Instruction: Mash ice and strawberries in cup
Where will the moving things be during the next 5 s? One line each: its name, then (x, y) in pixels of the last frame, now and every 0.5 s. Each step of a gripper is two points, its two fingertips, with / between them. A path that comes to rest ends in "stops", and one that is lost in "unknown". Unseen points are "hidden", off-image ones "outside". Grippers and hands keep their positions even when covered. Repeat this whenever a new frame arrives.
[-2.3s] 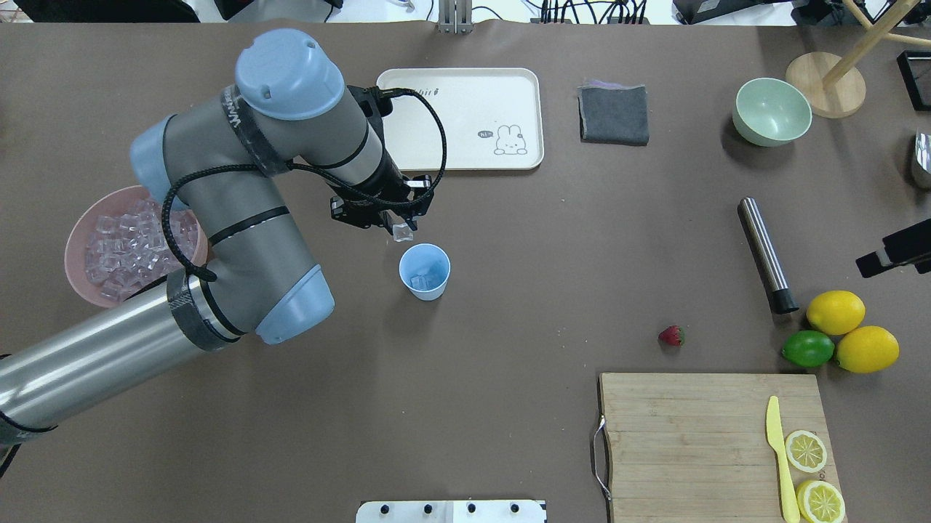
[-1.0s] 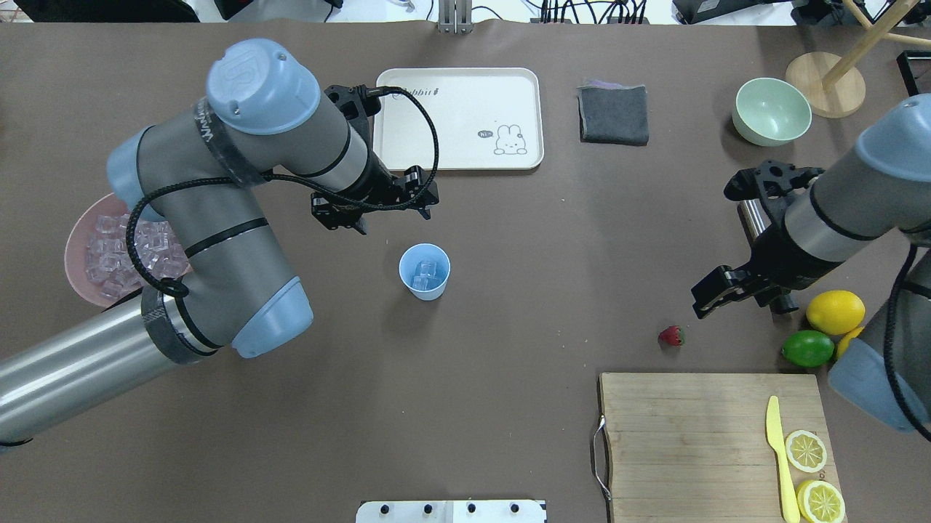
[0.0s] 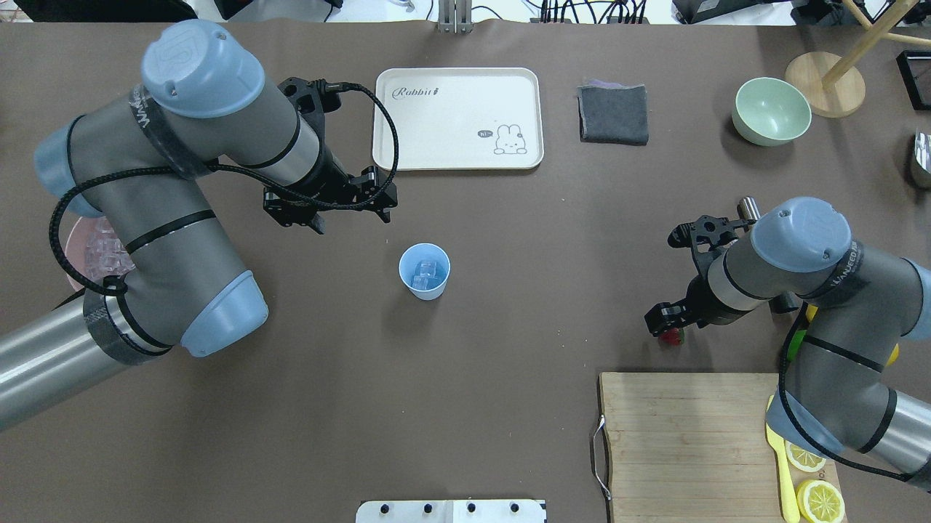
red strawberry: (671, 336) (675, 337) (654, 325) (562, 266) (498, 259) (434, 251) (421, 264) (425, 276) stops
robot's left gripper: (326, 228)/(385, 218) (324, 226)/(384, 216) (280, 203)/(339, 199) (166, 185)/(222, 197) (53, 167)/(106, 185) (27, 164)/(80, 183) (23, 162)/(78, 180) outside/(56, 169) outside/(9, 174) outside outside
robot's right gripper: (649, 332)/(692, 323) (662, 336)/(681, 332) (642, 325)/(660, 322) (552, 266)/(572, 266) (453, 228)/(475, 231) (414, 240)/(434, 244) (409, 256)/(432, 260) (443, 241)/(500, 249) (566, 215)/(625, 216) (675, 206)/(732, 202) (715, 210)/(768, 205)

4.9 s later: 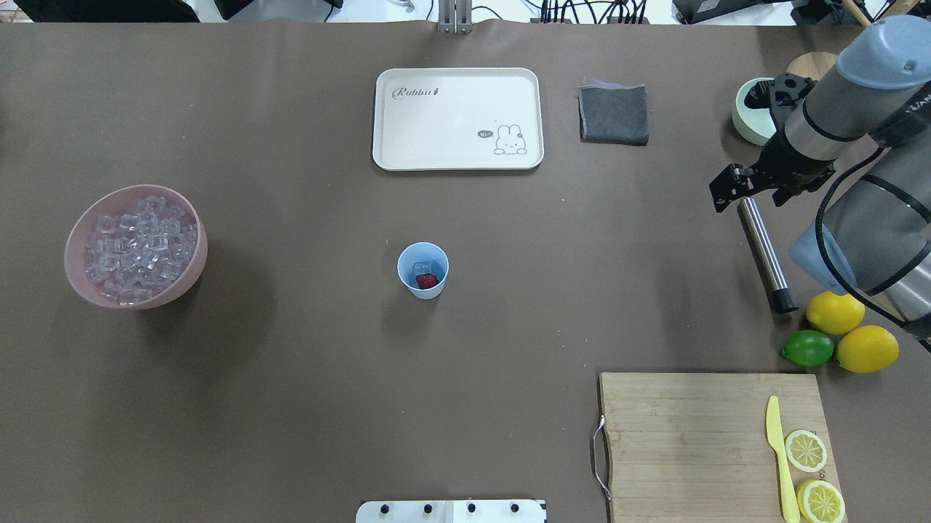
steel muddler with black tip: (767, 256) (767, 256) (767, 256) (767, 256) (760, 241) (709, 210) (589, 183) (451, 208) (421, 206) (426, 198) (424, 208)
robot's right gripper: (713, 209)/(767, 204) (722, 212)/(768, 207) (735, 220)/(767, 216) (739, 223)/(764, 220) (736, 222)/(750, 220) (705, 163)/(720, 162) (579, 138)/(597, 137) (433, 163)/(454, 162) (410, 167)/(431, 165) (416, 162)/(435, 159) (414, 173)/(432, 171)

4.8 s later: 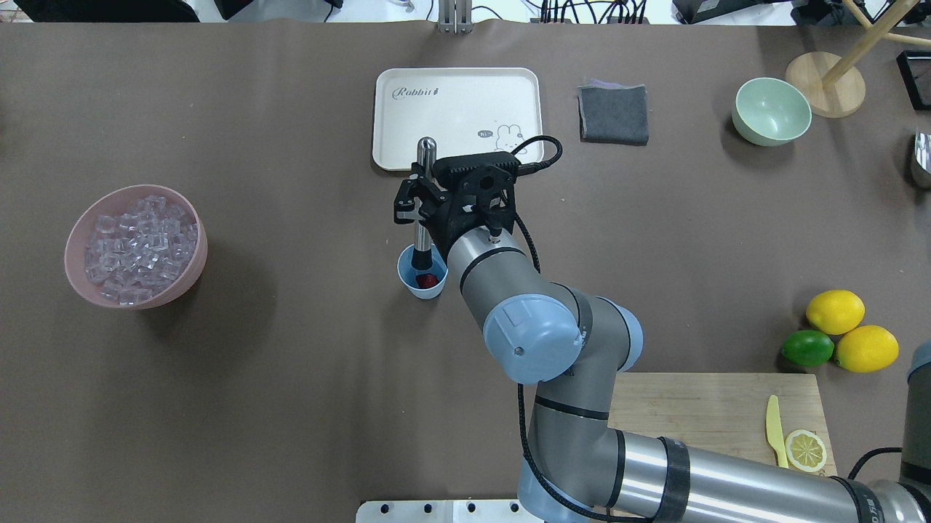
steel muddler with black tip: (425, 203) (421, 209) (410, 191) (414, 201) (417, 211) (418, 210) (425, 180) (537, 162) (688, 190) (730, 228) (754, 252)
robot's right gripper: (414, 167)/(432, 165) (412, 175)/(430, 172) (397, 153)/(417, 150) (403, 162)/(422, 158) (406, 179)/(425, 175) (405, 181)/(423, 177) (408, 134)/(428, 130) (527, 106)/(545, 103) (686, 146)/(703, 145) (718, 193)/(734, 192) (731, 225)/(746, 222)

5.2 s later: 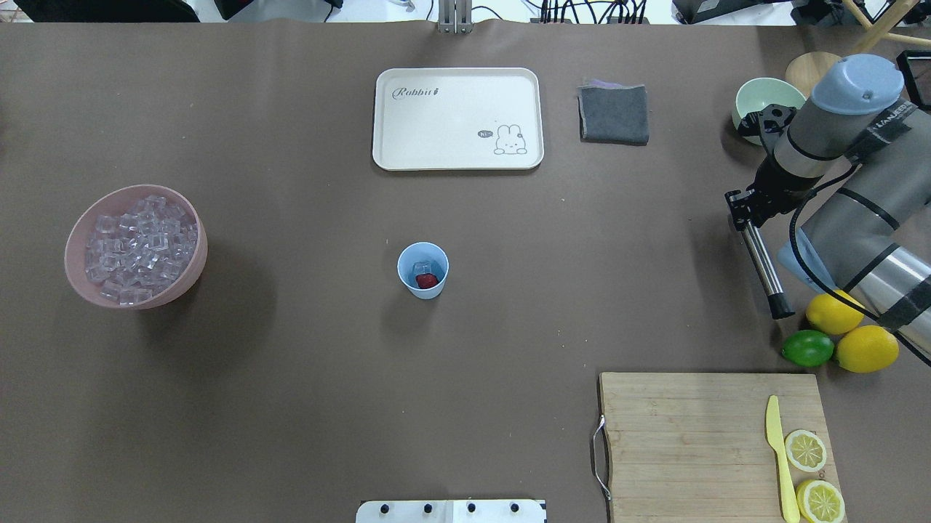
robot's right gripper: (734, 229)/(749, 227) (733, 225)/(755, 223) (748, 186)/(799, 187) (854, 156)/(906, 159) outside outside outside outside outside stops

